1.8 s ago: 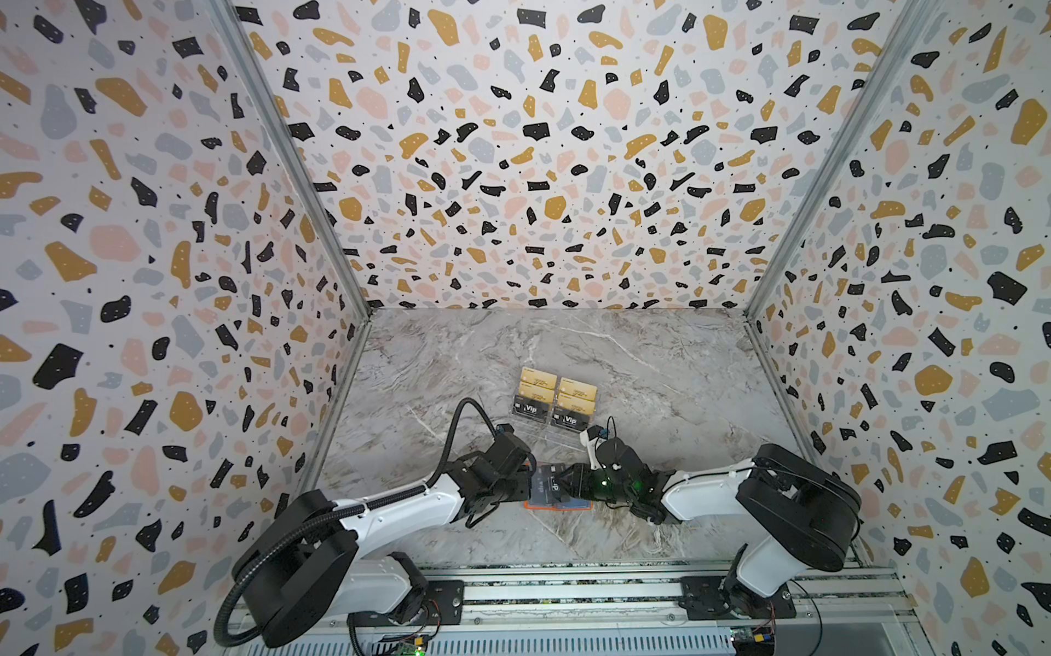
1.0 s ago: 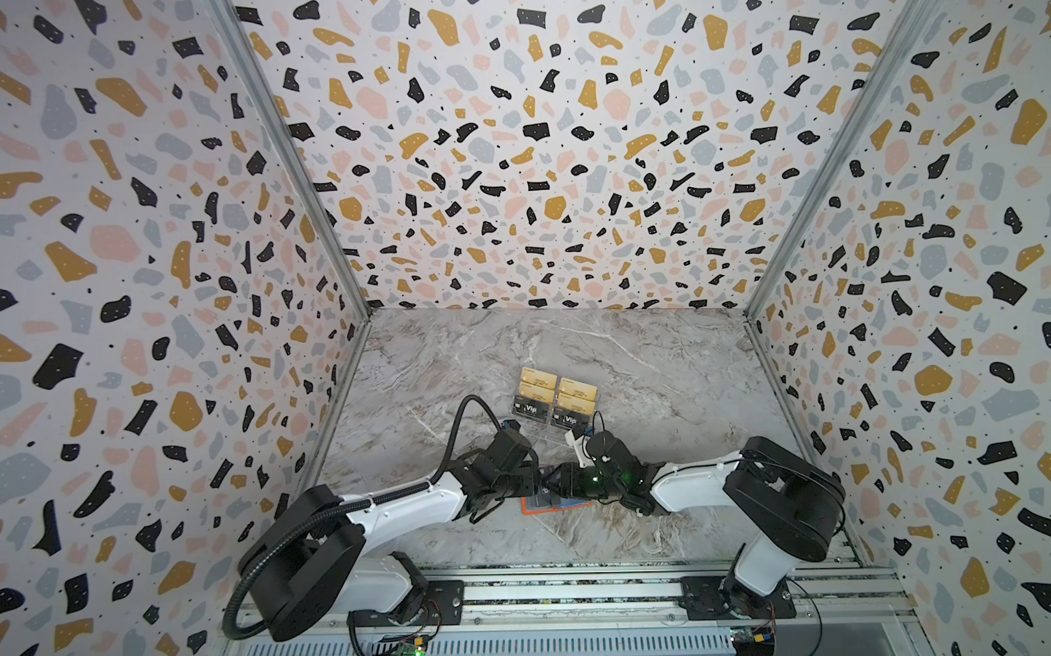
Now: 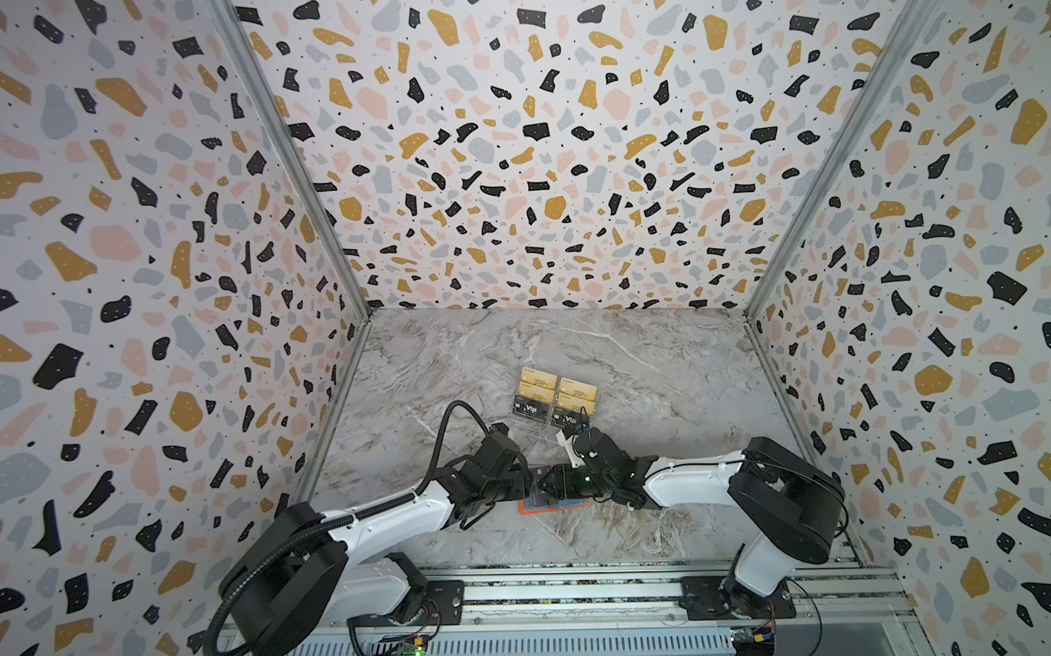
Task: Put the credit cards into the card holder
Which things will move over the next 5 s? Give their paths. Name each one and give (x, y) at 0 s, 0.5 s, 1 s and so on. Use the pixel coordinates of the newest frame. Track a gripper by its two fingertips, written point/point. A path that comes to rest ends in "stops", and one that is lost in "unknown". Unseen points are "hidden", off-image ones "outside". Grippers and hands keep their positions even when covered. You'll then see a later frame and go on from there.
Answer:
robot's left gripper: (514, 479)/(531, 478) (516, 485)/(533, 483) (513, 486)/(530, 483) (513, 486)/(530, 482) (514, 486)/(530, 483) (503, 481)/(521, 477) (515, 468)/(531, 466) (551, 477)/(564, 477) (547, 486)/(559, 484) stops
robot's right gripper: (539, 484)/(552, 484) (533, 486)/(546, 485) (528, 487)/(540, 489) (529, 488)/(540, 491) (535, 491)/(548, 492) (551, 484)/(565, 481) (558, 476)/(567, 472) (568, 491)/(574, 489) stops

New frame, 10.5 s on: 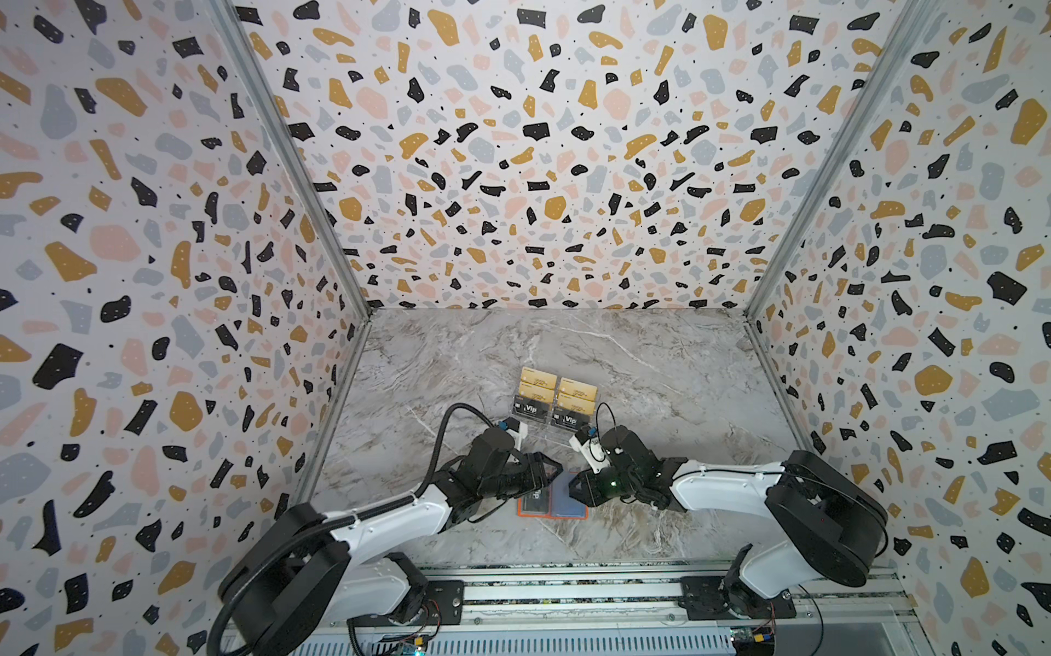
robot's left gripper: (544, 475)/(561, 468) (508, 467)/(525, 461) (508, 483)/(527, 477) (514, 484)/(526, 480) (526, 465)/(538, 463) (530, 481)/(538, 480) stops
robot's right gripper: (564, 491)/(568, 489) (547, 492)/(551, 489) (543, 496)/(547, 493) (535, 488)/(539, 485) (548, 430)/(554, 426) (557, 426)/(562, 421) (560, 416)/(566, 410) (562, 419)/(569, 413) (561, 411)/(569, 404) (561, 416)/(570, 408) (561, 418)/(566, 413)

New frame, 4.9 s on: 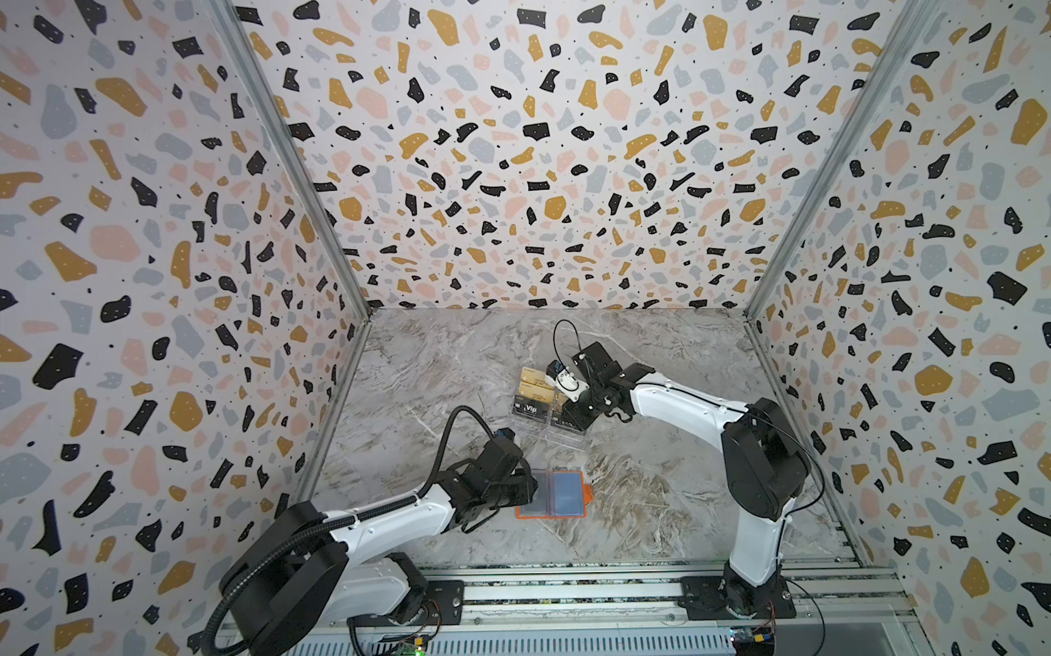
black VIP credit card: (568, 420) (569, 419) (566, 411) (563, 452) (562, 498) stops
robot's left gripper: (527, 487)/(537, 485) (526, 488)/(536, 486) (525, 482)/(536, 481) (521, 466)/(530, 465) (531, 476)/(534, 475) (535, 484)/(535, 484) (528, 493)/(528, 493) stops
robot's right gripper: (561, 418)/(566, 413) (563, 417)/(564, 416) (561, 408)/(561, 408) (563, 431)/(563, 430) (565, 486)/(565, 486) stops

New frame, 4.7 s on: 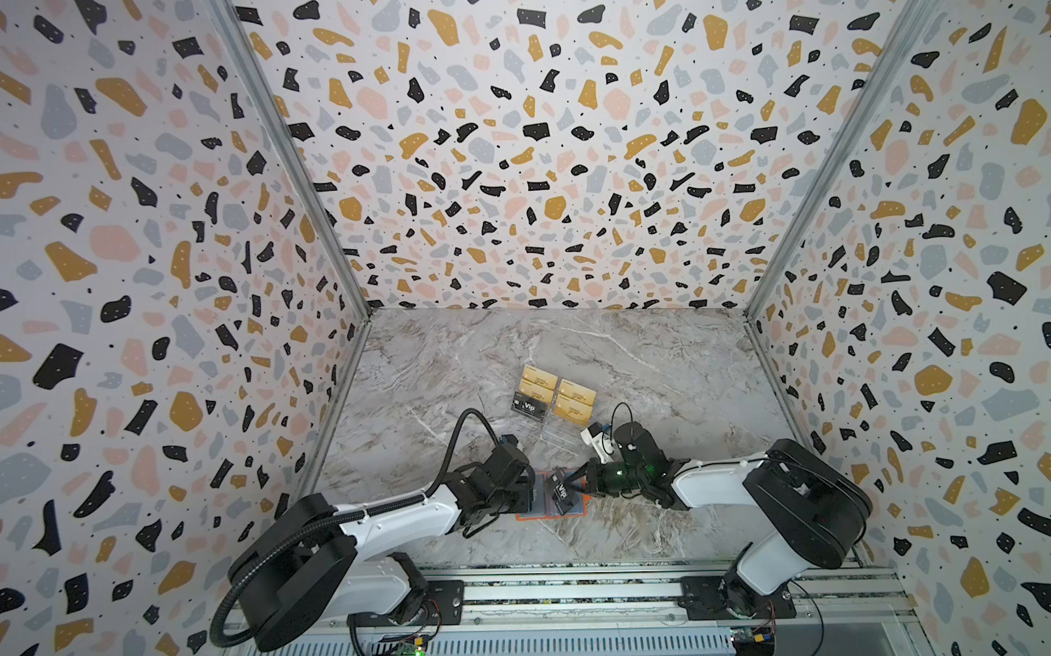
black VIP credit card: (560, 495) (557, 494) (552, 492) (551, 491) (550, 490) (548, 490) (544, 490) (542, 490) (537, 490) (532, 492) (529, 494)
robot's right gripper: (565, 483)/(565, 483) (562, 484)/(562, 484) (556, 482)/(556, 482) (552, 481)/(553, 482) (552, 483)/(553, 483) (550, 483)/(550, 483) (547, 484)/(555, 486) (545, 488)/(560, 488) (534, 497)/(549, 496) (527, 498)/(541, 496) (524, 498)/(538, 496)

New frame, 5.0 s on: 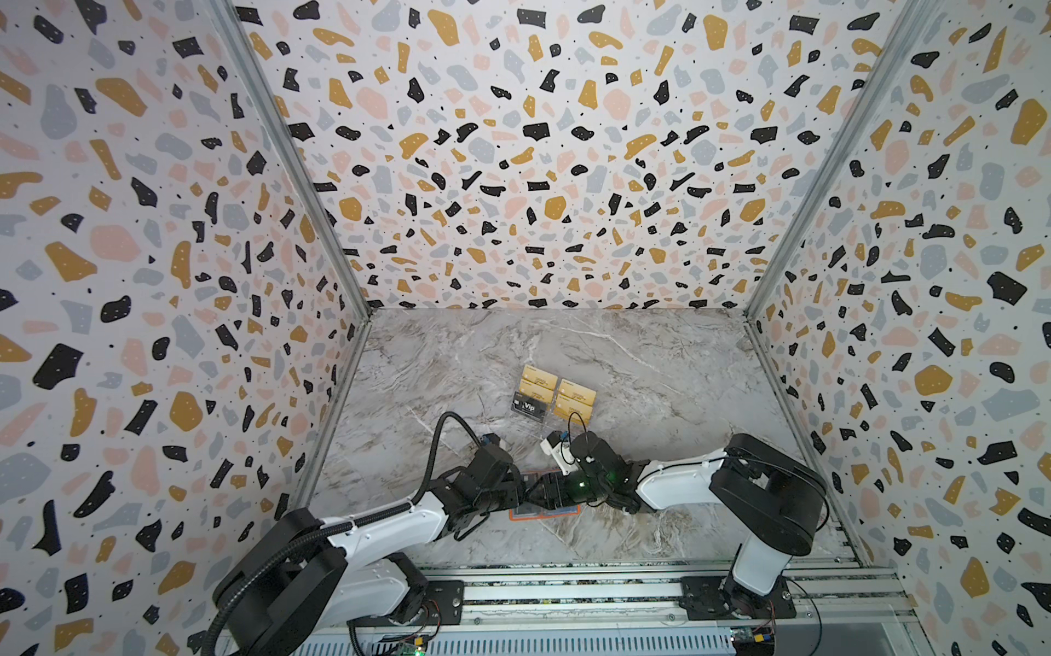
robot's left gripper: (510, 491)/(526, 488) (507, 493)/(518, 490) (507, 480)/(520, 477) (515, 483)/(525, 482) (543, 487)/(551, 486) (547, 489)/(556, 488) (548, 489)/(556, 488) stops
robot's right gripper: (524, 498)/(538, 496) (521, 503)/(533, 500) (531, 495)/(545, 491) (549, 484)/(553, 483) (562, 493)/(567, 492) stops

